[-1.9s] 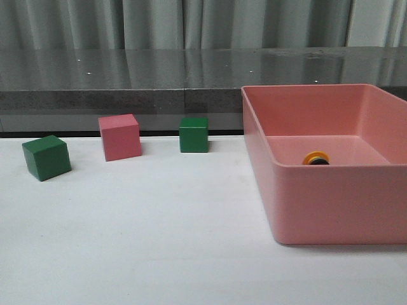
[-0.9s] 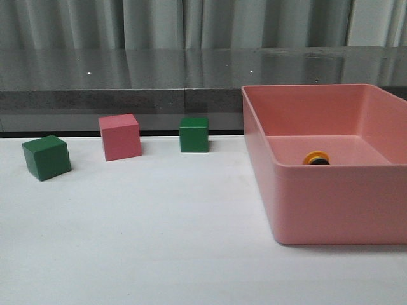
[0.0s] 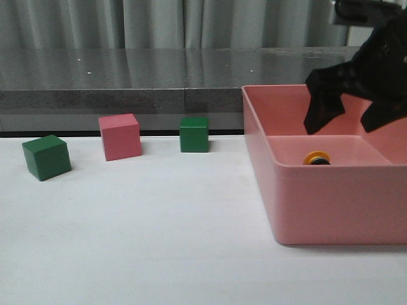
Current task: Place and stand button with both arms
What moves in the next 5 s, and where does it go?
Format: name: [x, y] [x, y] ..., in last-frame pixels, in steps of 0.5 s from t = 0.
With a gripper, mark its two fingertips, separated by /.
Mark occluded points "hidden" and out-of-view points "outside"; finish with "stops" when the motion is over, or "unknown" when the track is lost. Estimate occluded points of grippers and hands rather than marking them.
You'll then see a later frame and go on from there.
yellow-capped push button: [320, 166] [322, 166] [256, 132] [145, 76] [139, 119] [134, 162] [129, 196] stops
robot's right gripper: [320, 126]/[366, 126] [325, 180]/[353, 179] [304, 107]/[327, 107] [150, 84]/[165, 73] [133, 195]/[142, 178] [125, 174]/[142, 151] outside outside outside outside outside

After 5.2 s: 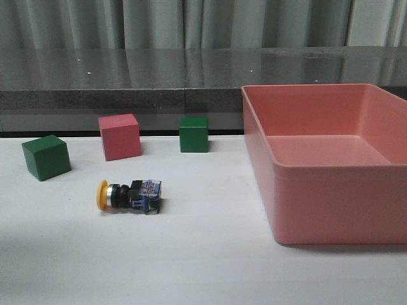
yellow-capped push button: [129, 196] [129, 196] [129, 196] [129, 196] [129, 196] [129, 196] [129, 196] [131, 196] [122, 183] [112, 169] [105, 163]
robot's left gripper: outside [20, 102]/[47, 116] [73, 140]/[93, 151] [118, 136]/[125, 155] [138, 142]/[136, 163] [118, 160]/[112, 183] [121, 197]/[116, 219] [124, 201]/[122, 214] [102, 124]/[97, 138] [81, 119]/[67, 135] [103, 139]/[86, 154]

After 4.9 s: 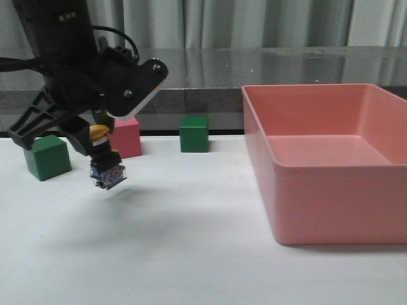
yellow-capped push button: [105, 158] [102, 175] [99, 177] stops
robot's left gripper: [102, 134]/[85, 148] [104, 149]/[86, 164] [106, 140]/[78, 165] [16, 59]/[13, 67] outside outside outside outside outside outside outside

